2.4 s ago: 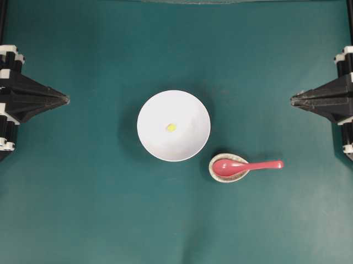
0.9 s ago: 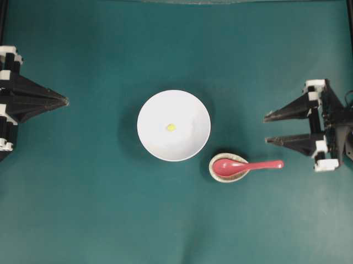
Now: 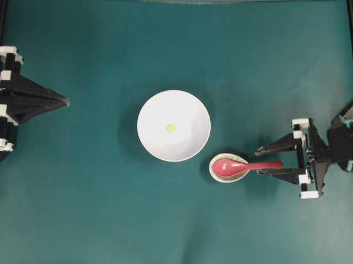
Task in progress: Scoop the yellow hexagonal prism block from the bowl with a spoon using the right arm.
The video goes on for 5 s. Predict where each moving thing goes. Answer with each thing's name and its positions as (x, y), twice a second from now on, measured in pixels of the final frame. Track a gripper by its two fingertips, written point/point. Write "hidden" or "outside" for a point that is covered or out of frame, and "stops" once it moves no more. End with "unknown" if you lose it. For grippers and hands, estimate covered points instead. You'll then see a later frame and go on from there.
red soup spoon: (245, 167) (245, 167) (245, 167) (245, 167) (245, 167) (244, 163) (243, 159) (235, 150) (221, 136) (208, 125) (200, 125)
robot's right gripper: (264, 177)/(261, 146) (262, 180)/(259, 149) (258, 182)/(255, 152) (256, 181)/(254, 152) (256, 178)/(255, 155) (258, 175)/(257, 155) (261, 174)/(259, 153) (244, 156)/(243, 135) (236, 131)/(236, 111) (221, 132)/(221, 113) (208, 131)/(207, 112)

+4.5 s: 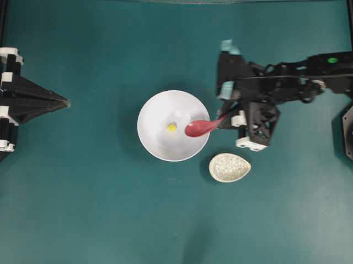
red soup spoon: (207, 125) (200, 125) (198, 126) (192, 124) (186, 121) (181, 117) (183, 118) (188, 119) (192, 120) (195, 124) (196, 128)
yellow hexagonal block: (172, 128) (172, 128) (172, 128) (168, 126) (162, 126) (156, 126) (159, 129) (164, 132) (169, 135) stops
robot's right gripper: (220, 132)/(220, 113) (208, 131)/(207, 112) (206, 132)/(206, 114) (200, 130)/(200, 111) (191, 126)/(192, 107) (187, 123)/(188, 105) (187, 130)/(188, 111) (188, 125)/(187, 105) (207, 127)/(208, 107) (211, 132)/(212, 114) (206, 136)/(208, 117)

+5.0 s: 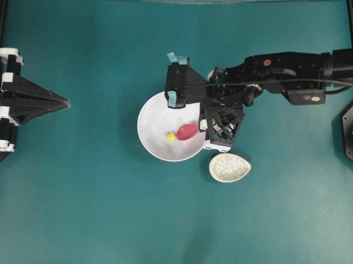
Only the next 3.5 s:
red soup spoon: (196, 128) (186, 125) (176, 122) (173, 121) (176, 118) (181, 113) (195, 102) (198, 99)
yellow hexagonal block: (170, 136) (161, 131) (152, 125) (150, 123) (154, 119) (156, 113) (170, 100) (173, 97)
robot's right gripper: (206, 136)/(208, 118) (190, 134)/(192, 116) (180, 129)/(182, 110) (176, 126)/(178, 107) (181, 126)/(182, 107) (188, 123)/(190, 103) (204, 114)/(206, 93) (209, 111)/(211, 89)

